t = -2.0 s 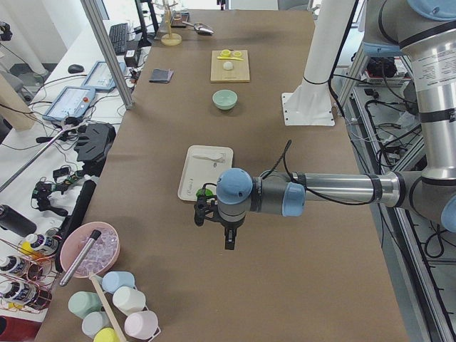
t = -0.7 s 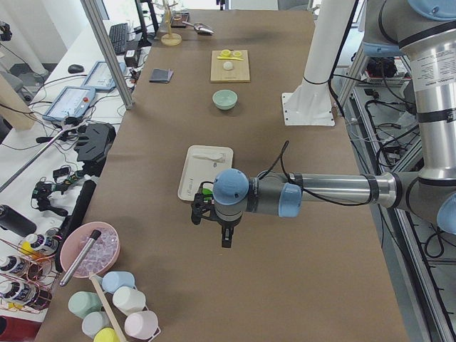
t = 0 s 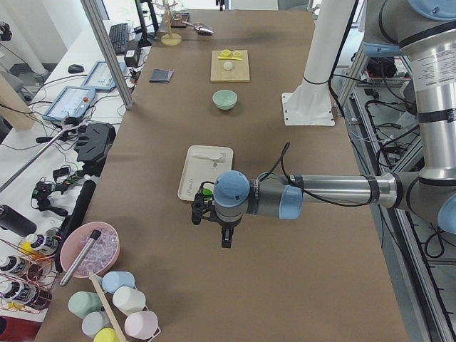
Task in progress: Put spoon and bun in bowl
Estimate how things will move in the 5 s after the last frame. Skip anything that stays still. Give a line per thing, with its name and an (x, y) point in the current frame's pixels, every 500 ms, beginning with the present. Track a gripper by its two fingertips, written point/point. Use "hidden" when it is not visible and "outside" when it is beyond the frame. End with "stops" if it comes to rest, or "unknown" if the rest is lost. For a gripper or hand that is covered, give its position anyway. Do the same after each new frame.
white spoon: (210, 157) (210, 157) (210, 157) (210, 157) hidden hidden (210, 157) (210, 157) (210, 157) (209, 148) (207, 130)
left gripper: (226, 248)/(226, 245) (225, 245)/(225, 242) (218, 235)/(219, 233) (212, 226)/(213, 223) (202, 200)/(203, 197) (200, 180)/(201, 177) (201, 164)/(201, 161) (204, 161)/(204, 157) (205, 159)/(206, 156) (205, 149)/(206, 146) (204, 133)/(205, 130)
right gripper: (221, 11)/(221, 9) (221, 11)/(221, 10) (221, 14)/(221, 13) (220, 18)/(220, 16) (222, 31)/(222, 29) (225, 44)/(225, 42) (227, 55)/(227, 52) (229, 58)/(229, 56) (229, 60)/(229, 57) (230, 62)/(230, 59) (230, 65)/(230, 61)

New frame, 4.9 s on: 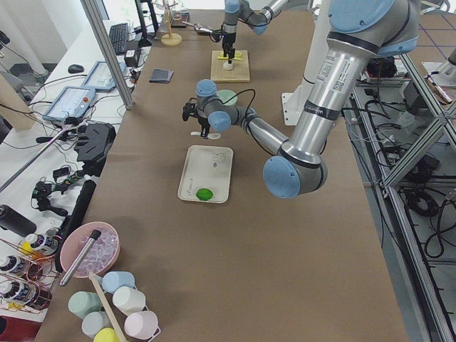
white spoon: (207, 135) (207, 114) (210, 103) (214, 95) (216, 97) (219, 100) hidden hidden hidden hidden (219, 101)
white round bun: (228, 66) (228, 66) hidden hidden hidden hidden hidden hidden hidden hidden (224, 97)
left gripper: (204, 137)/(204, 134) (206, 117)/(207, 114) (210, 106)/(211, 102) (213, 98)/(214, 95) (214, 104)/(215, 101) (215, 111)/(216, 108) (213, 118)/(213, 115) (209, 126)/(210, 123) (202, 140)/(203, 137) (190, 161)/(192, 158) (184, 195)/(185, 192)
right gripper: (230, 64)/(230, 61) (230, 66)/(230, 63) (228, 66)/(228, 62) (226, 67)/(226, 63) (225, 74)/(225, 70) (224, 80)/(224, 77) (224, 83)/(224, 79) (224, 83)/(224, 79) (221, 75)/(222, 72) (216, 58)/(217, 55) (212, 37)/(212, 34)

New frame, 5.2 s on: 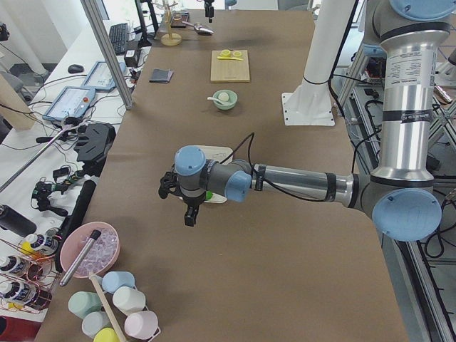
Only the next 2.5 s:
left gripper: (189, 226)/(190, 223) (197, 239)/(198, 236) (204, 248)/(204, 246) (205, 250)/(206, 247) (207, 251)/(208, 248) (209, 253)/(210, 250)
right gripper: (210, 23)/(210, 21) (211, 19)/(211, 17) (213, 16)/(213, 14) (213, 13)/(213, 12) stops

